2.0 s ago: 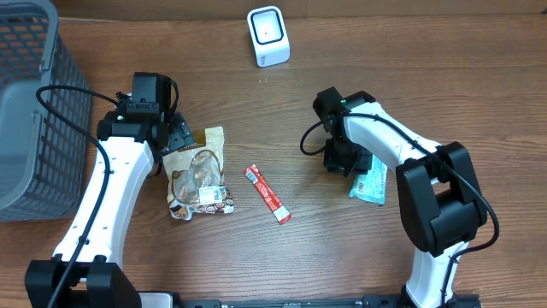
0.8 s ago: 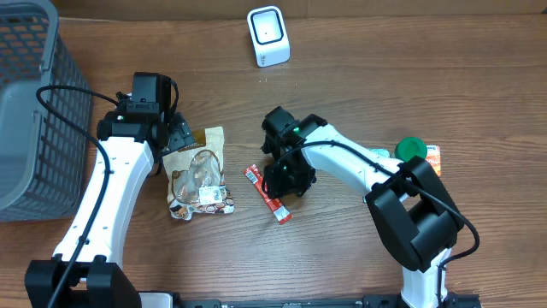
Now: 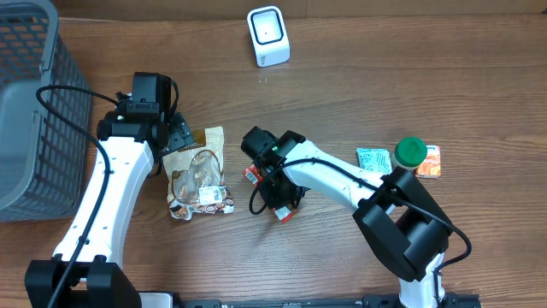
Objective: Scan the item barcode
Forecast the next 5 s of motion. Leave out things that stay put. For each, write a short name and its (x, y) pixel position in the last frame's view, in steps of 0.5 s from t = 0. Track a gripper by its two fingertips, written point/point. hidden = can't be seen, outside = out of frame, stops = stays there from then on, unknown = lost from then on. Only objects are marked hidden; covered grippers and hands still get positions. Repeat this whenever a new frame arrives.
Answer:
red stick sachet: (268, 193) (272, 188) (273, 187) (285, 177) (300, 163) (312, 159) stops
robot's right gripper: (279, 203)/(287, 199) (287, 190)/(294, 186) (288, 189)/(296, 185) (289, 191)/(297, 187) (314, 167)/(323, 166) (323, 163)/(335, 162) (321, 174)/(336, 172) (323, 177)/(338, 175) (322, 176)/(338, 174) (321, 172)/(338, 168) (322, 171)/(336, 167)

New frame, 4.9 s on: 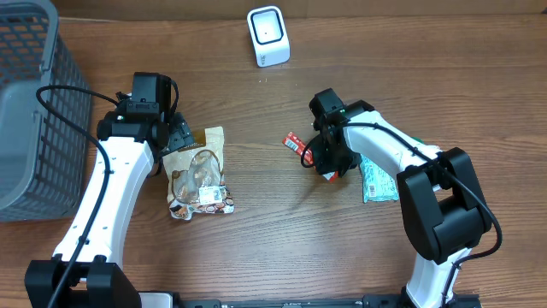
red stick sachet: (310, 157) (315, 154) (318, 141) hidden (313, 128) (312, 143) (311, 147) (307, 149) (303, 152) (304, 152) hidden
robot's right gripper: (322, 170)/(337, 167) (327, 169)/(327, 169) (329, 154)/(329, 154) (321, 136)/(321, 136) (328, 142)/(328, 142) (330, 159)/(330, 159) (327, 161)/(327, 161) (321, 164)/(321, 164) (313, 169)/(319, 166) (309, 172)/(318, 165) (301, 168)/(312, 162)

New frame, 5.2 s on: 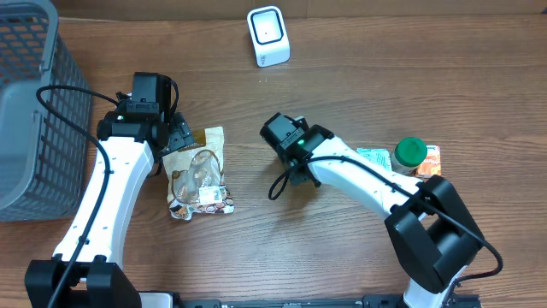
robot's right gripper: (308, 168)/(317, 164) (307, 172)/(316, 166) (310, 172)/(320, 166) (317, 170)/(328, 163) (316, 154)/(325, 149) (336, 150)/(347, 148) (318, 159)/(330, 157) (320, 154)/(334, 151) (311, 159)/(325, 158) (323, 148)/(334, 147) (331, 162)/(334, 162)

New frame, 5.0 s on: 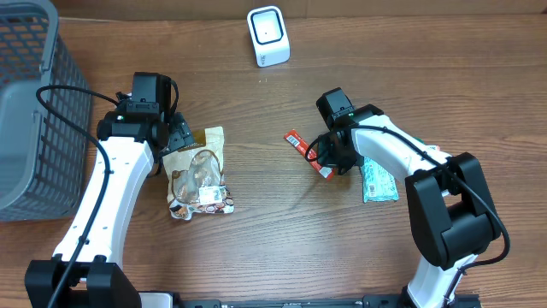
red stick sachet: (309, 154) (306, 157) (306, 157) (306, 158) (306, 158) (307, 158) (310, 158) (311, 158) (311, 159) (305, 160) (283, 149)
robot's right gripper: (331, 161)/(335, 161) (316, 163)/(319, 163) (309, 160)/(314, 160) (313, 174)/(319, 173) (311, 170)/(319, 168) (307, 173)/(315, 171) (307, 177)/(318, 175) (304, 179)/(320, 175) (315, 177)/(316, 176) (311, 181)/(311, 181) (287, 160)/(287, 160)

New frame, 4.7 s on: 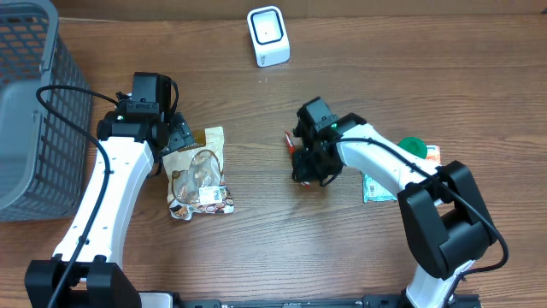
red stick sachet: (297, 158) (272, 141) (251, 116) (249, 48) (258, 17) (266, 28) (269, 48) (269, 54) (269, 52) (284, 45) (324, 94)
robot's right gripper: (300, 176)/(300, 176) (272, 153)/(272, 153) (256, 145)/(256, 145) (238, 62)/(238, 62) (262, 8)/(262, 8) (263, 48)/(263, 48) (266, 63)/(266, 63) (267, 70)/(267, 70) (267, 70)/(267, 70) (284, 48)/(284, 48) (331, 126)/(331, 126)

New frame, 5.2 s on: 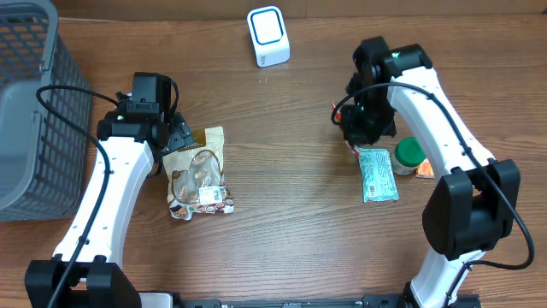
red stick sachet: (345, 128) (372, 142) (365, 154) (347, 168) (339, 173) stops
robot's left gripper: (136, 155)/(176, 136) (136, 155)/(176, 136) (136, 155)/(176, 136) (136, 155)/(176, 136) (136, 155)/(176, 136) (136, 155)/(176, 136) (136, 152)/(176, 133) (150, 145)/(170, 135) (156, 167)/(168, 160) (178, 166)/(194, 161) (175, 154)/(197, 149)
robot's right gripper: (353, 144)/(353, 144) (378, 159)/(378, 159) (381, 167)/(385, 167) (376, 167)/(385, 166) (314, 145)/(322, 146) (209, 152)/(245, 147) (206, 153)/(245, 148) (208, 154)/(247, 149) stops

